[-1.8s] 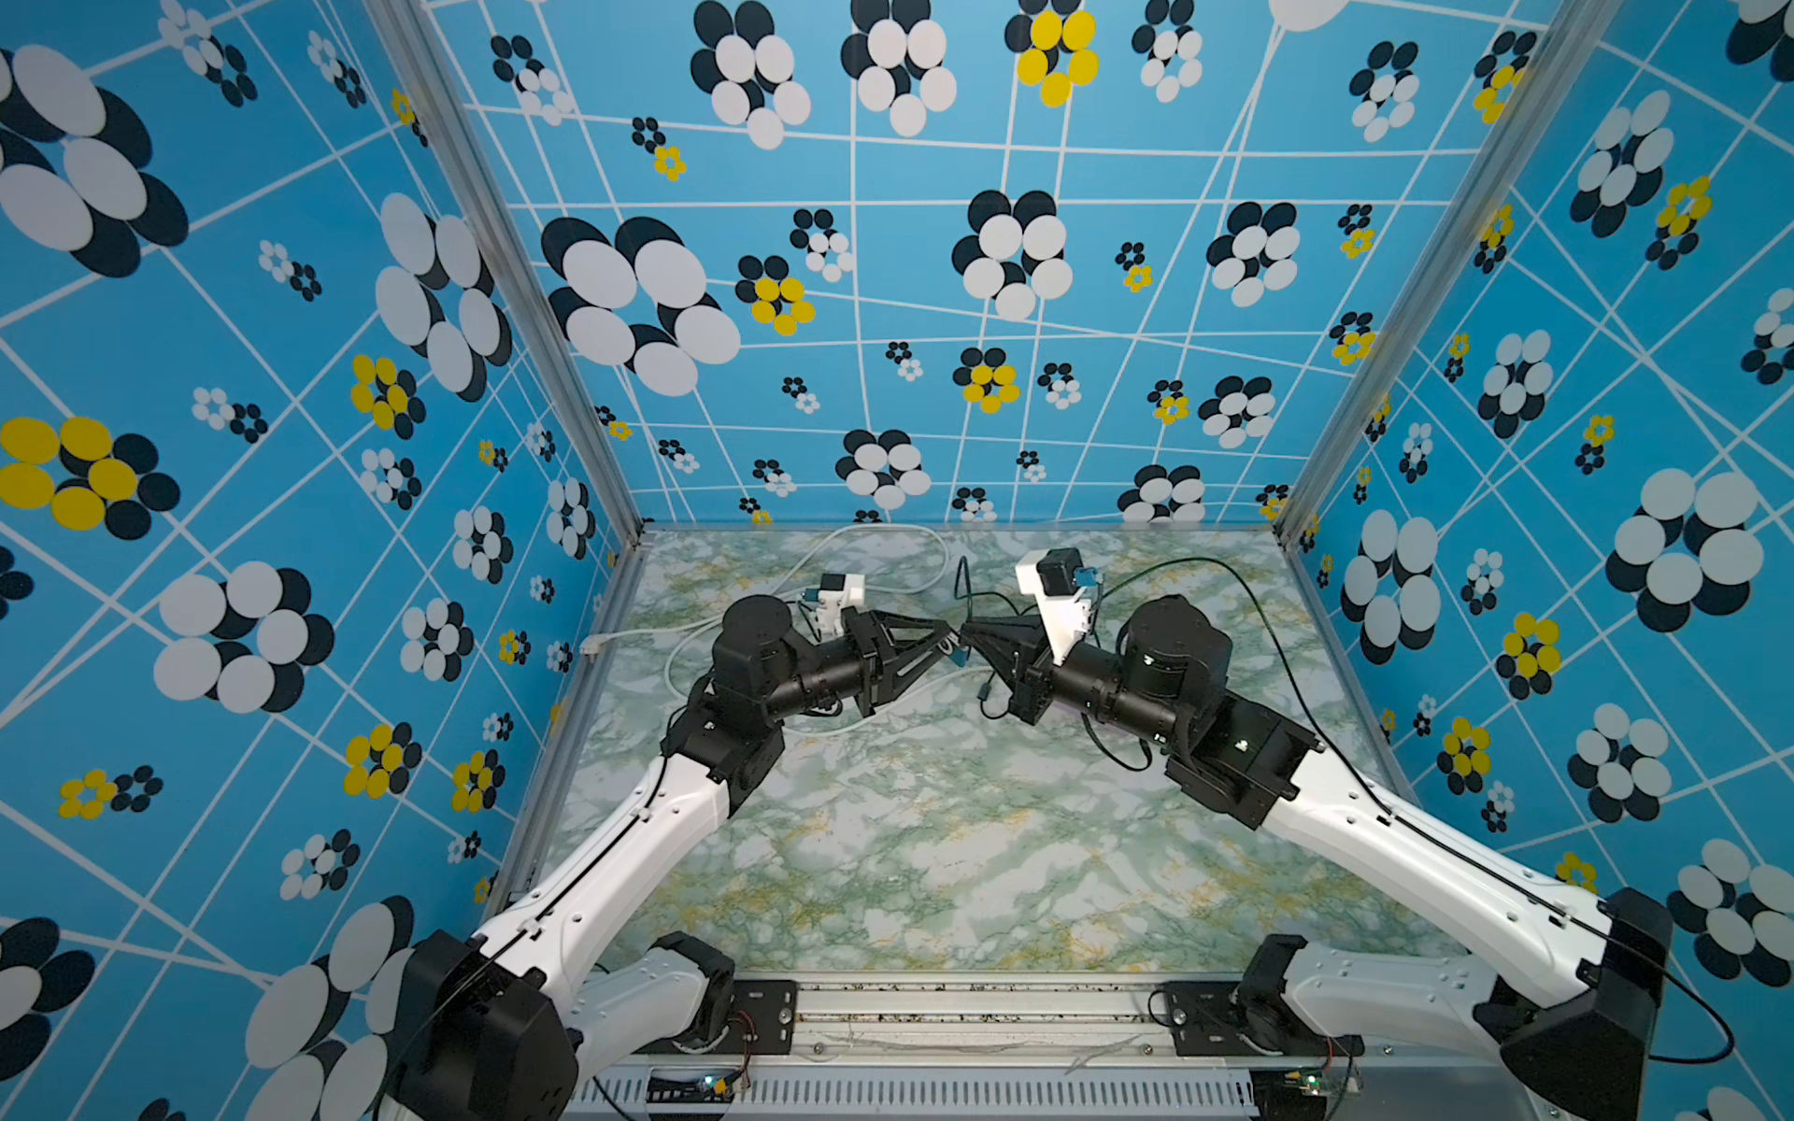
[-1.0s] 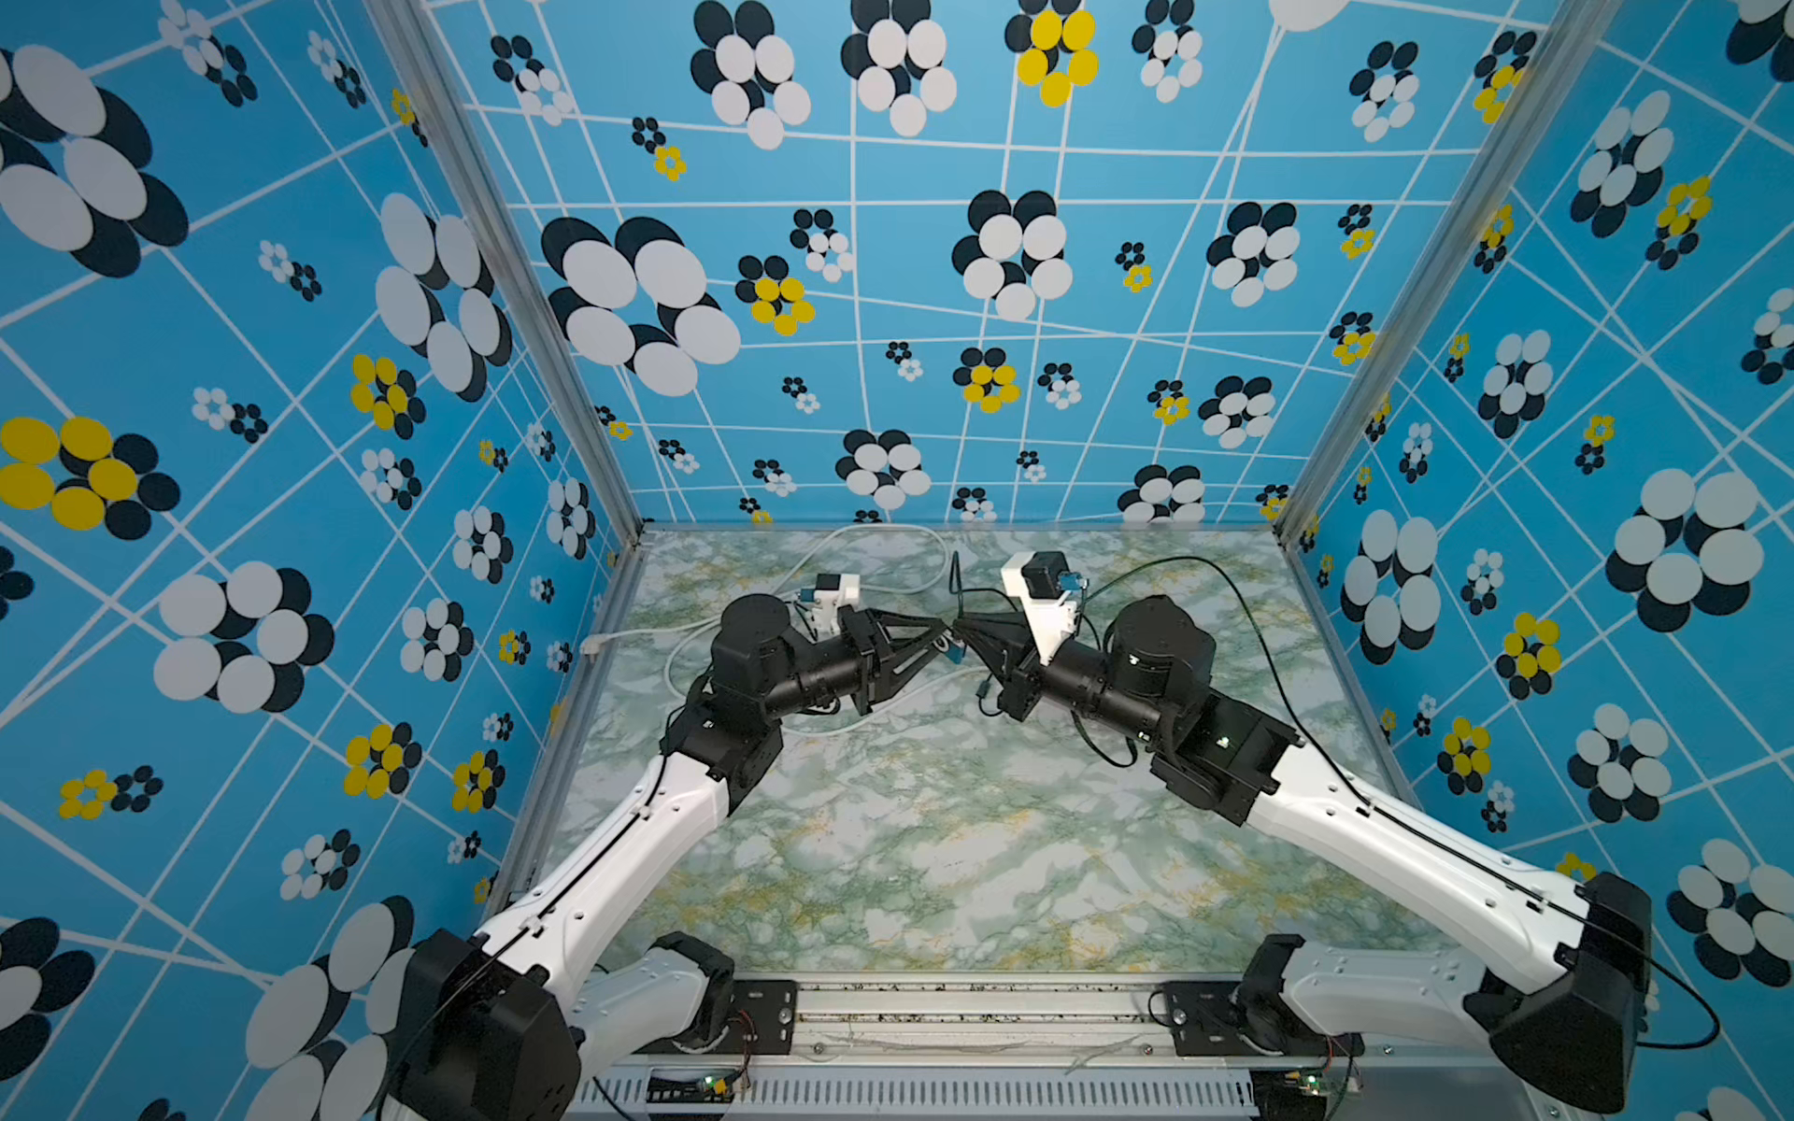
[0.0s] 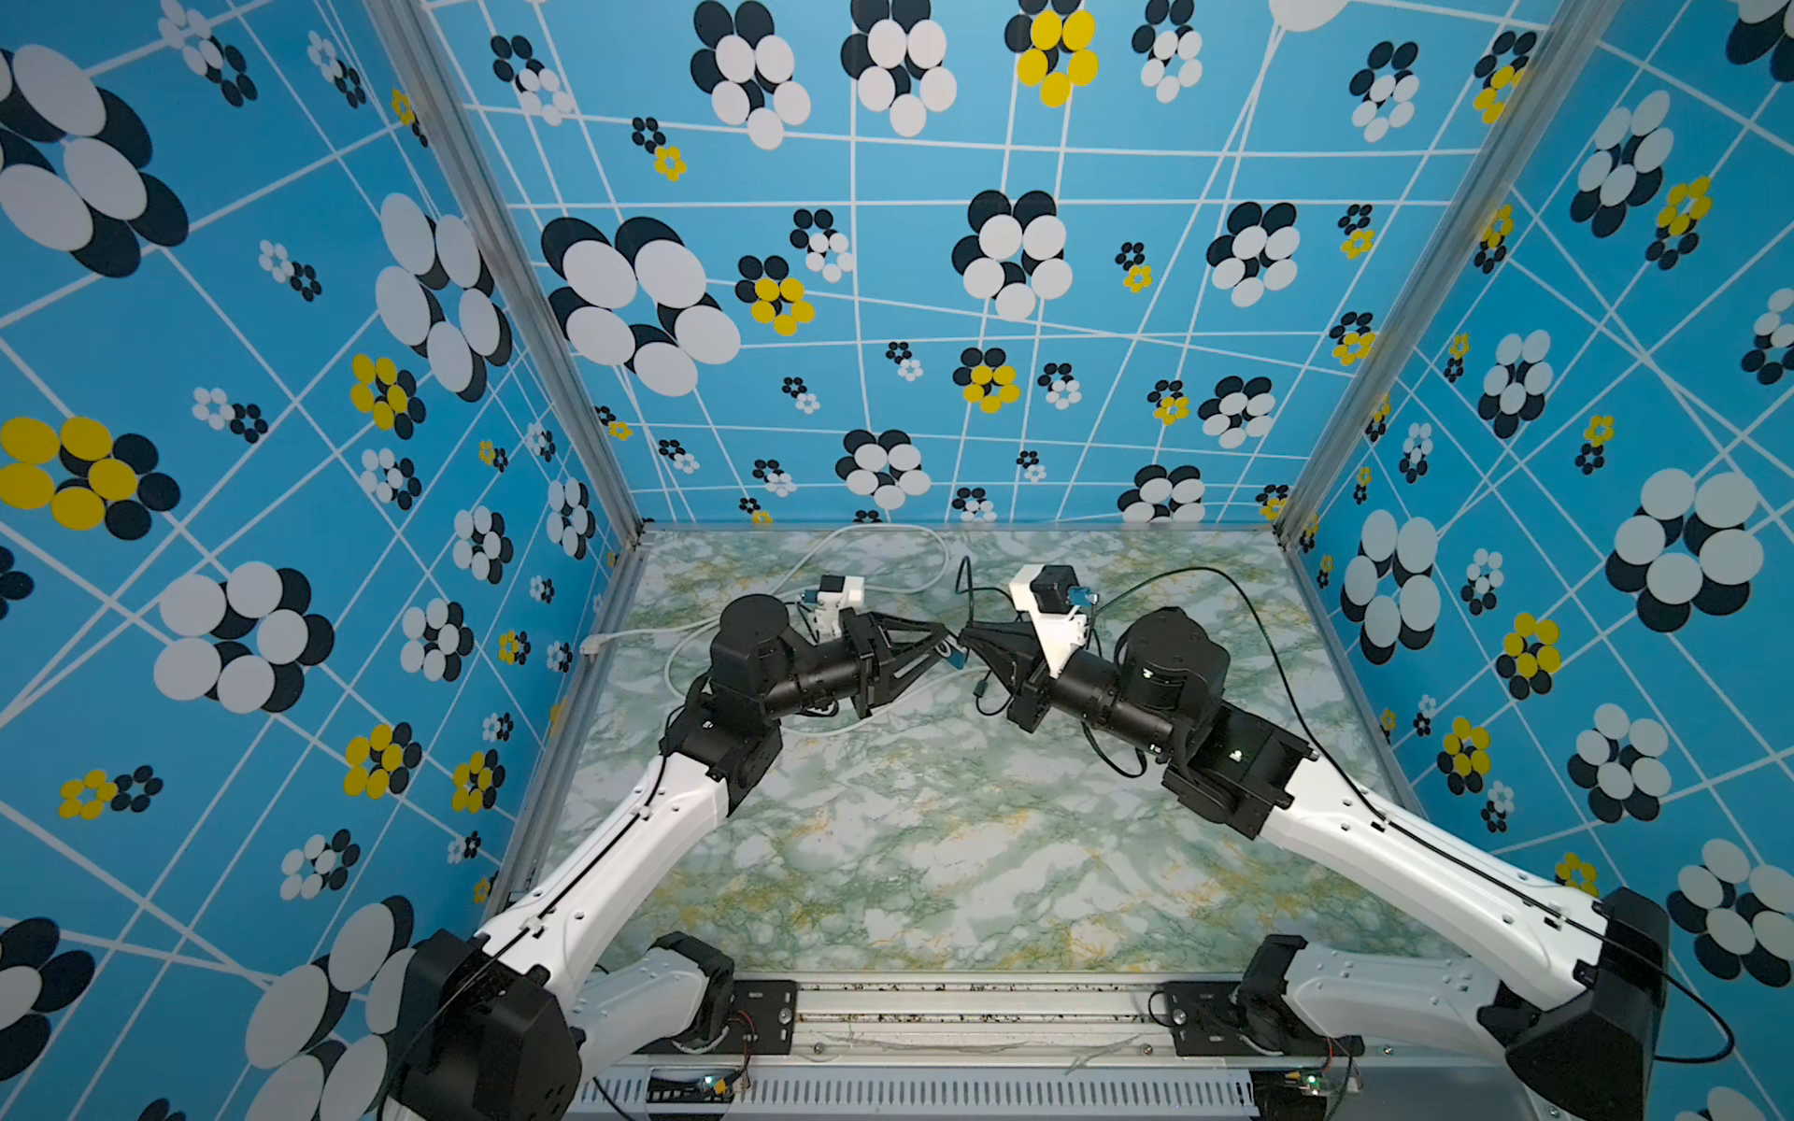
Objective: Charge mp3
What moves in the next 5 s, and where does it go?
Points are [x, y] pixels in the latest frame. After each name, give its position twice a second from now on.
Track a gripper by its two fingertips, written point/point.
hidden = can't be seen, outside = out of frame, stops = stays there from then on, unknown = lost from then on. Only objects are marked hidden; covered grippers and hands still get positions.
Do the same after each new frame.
blue mp3 player: [953, 656] [950, 659] [945, 664] [939, 659] [933, 647] [930, 639] [918, 659] [894, 724] [870, 788] [855, 827] [855, 827]
black charging cable: [992, 622] [992, 628] [987, 631] [984, 628] [981, 622] [981, 619] [982, 624] [984, 643] [986, 661] stops
robot's left gripper: [941, 646]/[943, 631] [939, 650]/[942, 635] [933, 654]/[938, 641] [928, 647]/[933, 635] [924, 637]/[929, 626] [917, 625]/[920, 613] [912, 633]/[916, 621] [868, 758]/[877, 742] [838, 826]/[864, 804] [743, 684]/[803, 643] [668, 717]/[736, 698]
robot's right gripper: [964, 633]/[965, 632] [962, 641]/[963, 639] [957, 650]/[958, 648] [952, 644]/[954, 642] [946, 637]/[948, 635] [940, 624]/[942, 622] [933, 653]/[957, 631] [1015, 692]/[1070, 654] [1062, 676]/[1136, 664] [1216, 652]/[1300, 680] [1217, 710]/[1290, 730]

